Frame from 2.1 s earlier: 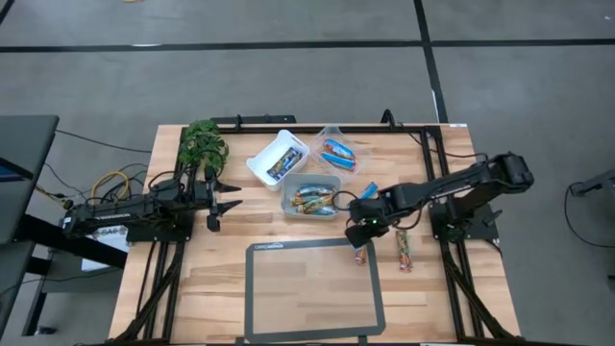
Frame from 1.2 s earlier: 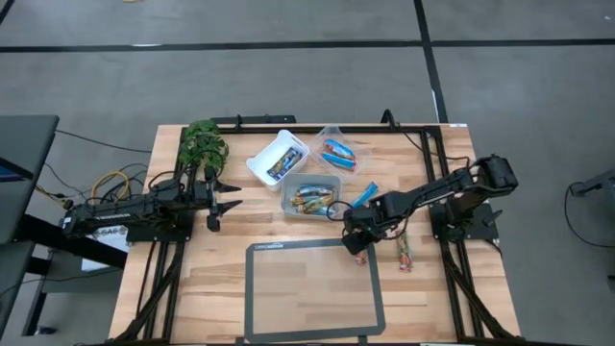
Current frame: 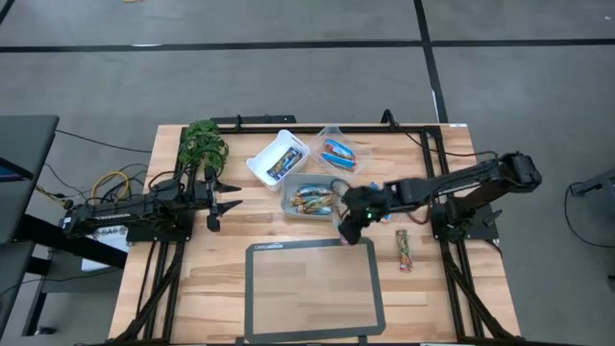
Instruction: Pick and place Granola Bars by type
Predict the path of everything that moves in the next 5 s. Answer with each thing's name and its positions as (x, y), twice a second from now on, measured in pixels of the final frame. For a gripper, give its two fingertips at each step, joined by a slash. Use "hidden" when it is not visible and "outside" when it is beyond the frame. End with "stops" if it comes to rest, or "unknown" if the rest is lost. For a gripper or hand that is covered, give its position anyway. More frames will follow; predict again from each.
red and green granola bar: (339, 220) (343, 159) (340, 156) stops
red and green granola bar: (405, 250) (405, 250) (405, 250) (405, 250) (405, 250) (405, 250) (405, 250) (405, 251) (405, 252) (385, 244) (354, 225)
robot's right gripper: (340, 227)/(340, 226) (340, 162)/(340, 161) (350, 146)/(351, 145) (345, 153)/(349, 147) (352, 176)/(358, 166) (389, 221)/(398, 214) (405, 239)/(415, 232) (401, 252)/(411, 245) (402, 252)/(409, 248) (388, 249)/(390, 248) (347, 229)/(348, 228)

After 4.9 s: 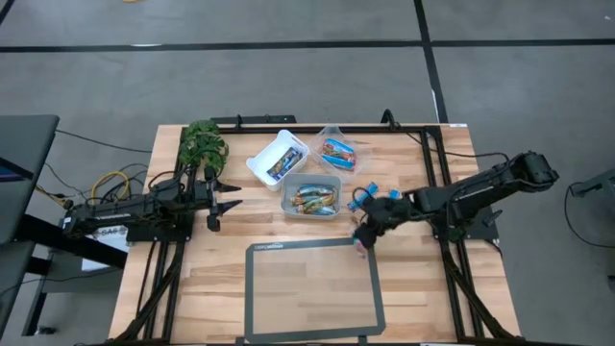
red and green granola bar: (358, 235) (342, 188) (343, 154) stops
blue granola bar: (362, 196) hidden (362, 196) (362, 196) (362, 196) (362, 196) (362, 196) (362, 196) (362, 196) (361, 195) (351, 184)
robot's right gripper: (354, 236)/(355, 235) (334, 189)/(334, 187) (341, 148)/(342, 146) (347, 151)/(350, 147) (346, 163)/(350, 152) (369, 193)/(363, 183) (375, 202)/(369, 193) (371, 202)/(366, 194) (367, 199)/(362, 192) (361, 197)/(360, 195) (354, 183)/(354, 182)

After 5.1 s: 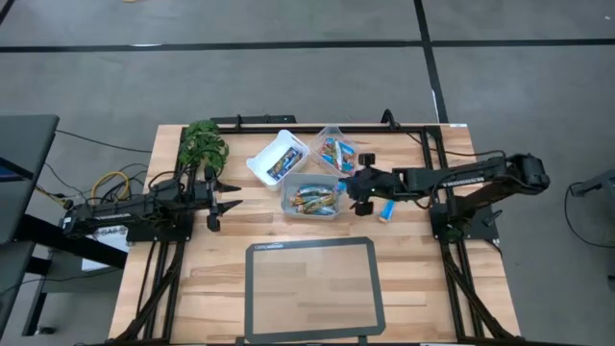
blue granola bar: (349, 181) (310, 152) (299, 156) (288, 160) (278, 164) (276, 165) stops
robot's right gripper: (348, 181)/(348, 180) (307, 153)/(307, 152) (277, 149)/(276, 148) (276, 154)/(275, 151) (280, 153)/(278, 145) (295, 175)/(295, 162) (359, 209)/(364, 199) (379, 211)/(390, 207) (386, 201)/(398, 201) (385, 206)/(396, 207) (387, 209)/(395, 209)

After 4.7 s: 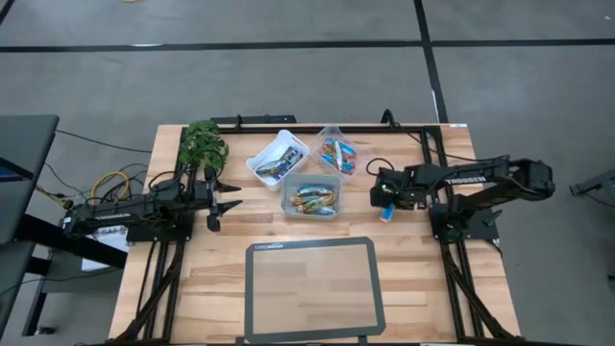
blue granola bar: (389, 206) (386, 202) (363, 194) (341, 186) (324, 188) (316, 192) stops
robot's right gripper: (385, 207)/(395, 208) (388, 208)/(392, 208) (359, 196)/(359, 196) (339, 189)/(340, 189) (328, 191)/(328, 190) (324, 193)/(325, 187) (327, 202)/(330, 188) (360, 214)/(360, 199) (369, 222)/(368, 207) (377, 224)/(375, 209) (381, 217)/(381, 202)

